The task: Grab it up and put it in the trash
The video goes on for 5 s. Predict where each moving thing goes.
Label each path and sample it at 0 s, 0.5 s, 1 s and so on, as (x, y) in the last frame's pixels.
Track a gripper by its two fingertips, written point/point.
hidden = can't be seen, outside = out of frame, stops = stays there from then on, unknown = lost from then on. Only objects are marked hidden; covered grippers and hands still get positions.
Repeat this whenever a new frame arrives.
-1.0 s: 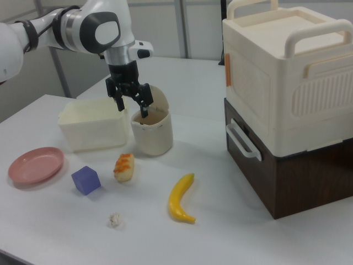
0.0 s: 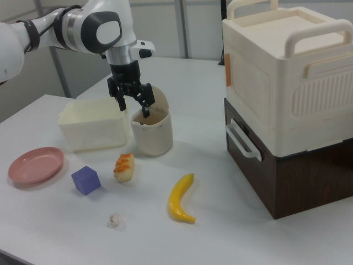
crumpled white paper ball: (115, 220) (115, 220) (115, 220) (115, 220) (115, 220) (115, 220) (115, 220) (115, 220) (115, 220) (115, 220) (118, 210)
gripper: (147, 117)/(125, 111) (147, 116)/(125, 110) (147, 116)/(125, 110) (147, 116)/(125, 110) (146, 123)/(124, 118) (144, 142)/(121, 140) (137, 156)/(110, 154) (128, 181)/(100, 179) (125, 199)/(98, 197) (123, 215)/(96, 214) (121, 221)/(106, 220)

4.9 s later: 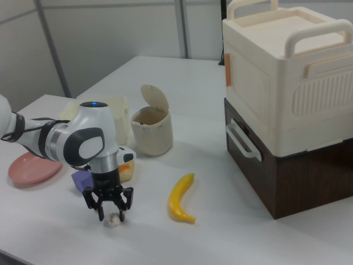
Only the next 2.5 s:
crumpled white paper ball: (115, 220) (130, 175) (146, 130) hidden hidden hidden
gripper: (123, 219)/(102, 219) (122, 205)/(115, 205) (148, 118)/(142, 118) (156, 113)/(145, 110) (155, 102)/(139, 92) (134, 116)/(113, 110)

